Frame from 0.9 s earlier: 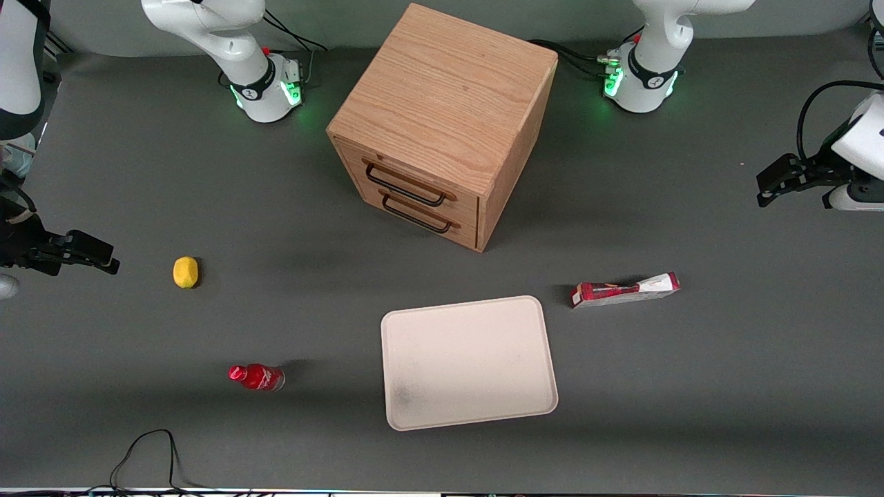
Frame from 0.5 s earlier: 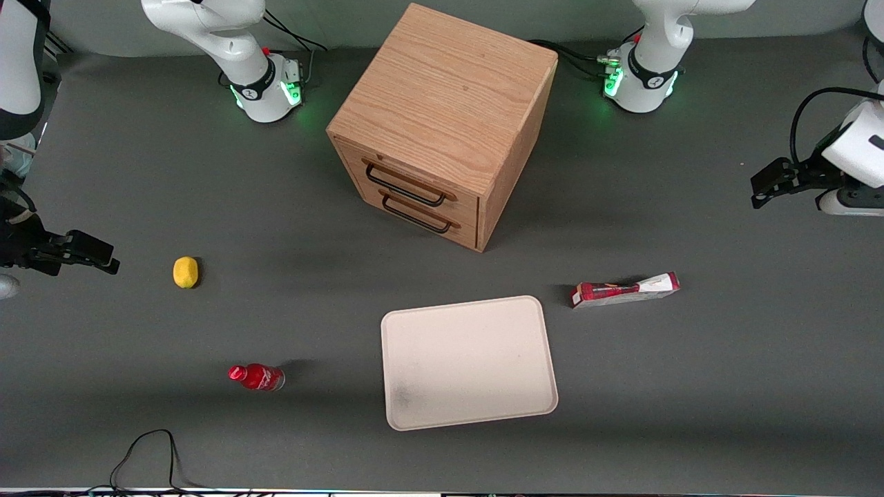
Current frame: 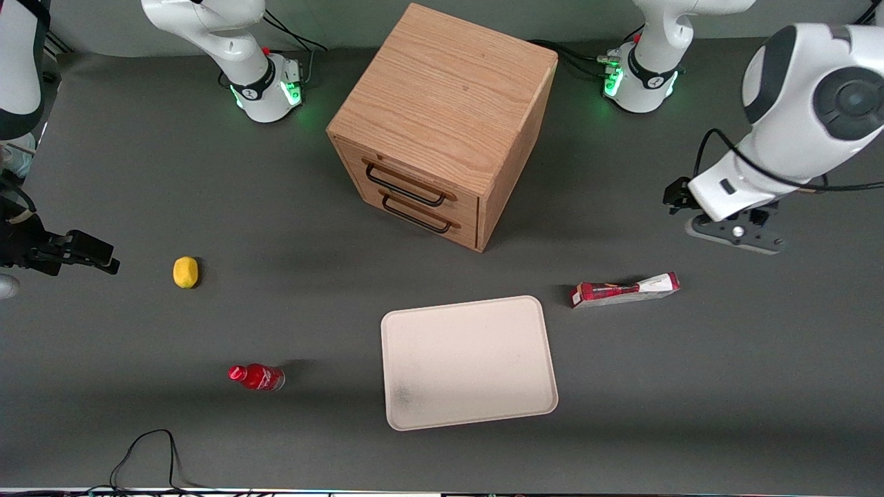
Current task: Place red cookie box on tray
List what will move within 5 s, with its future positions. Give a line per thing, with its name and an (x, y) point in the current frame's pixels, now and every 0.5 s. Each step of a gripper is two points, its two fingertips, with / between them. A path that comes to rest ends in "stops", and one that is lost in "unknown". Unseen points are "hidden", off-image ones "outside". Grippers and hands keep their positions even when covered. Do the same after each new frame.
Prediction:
red cookie box: (626, 290) (626, 290) (626, 290) (626, 291) (626, 292) (626, 294) (625, 299) (605, 301) (555, 335) (535, 350) (535, 351)
gripper: (675, 211)/(727, 222) (666, 234)/(699, 270) (637, 265)/(657, 300) (619, 270)/(635, 304) (618, 278)/(630, 305) (627, 295)/(628, 297) (628, 297)/(629, 299) (613, 295)/(615, 296) (549, 334)/(550, 334) (531, 349)/(533, 349) (532, 351)/(545, 350)

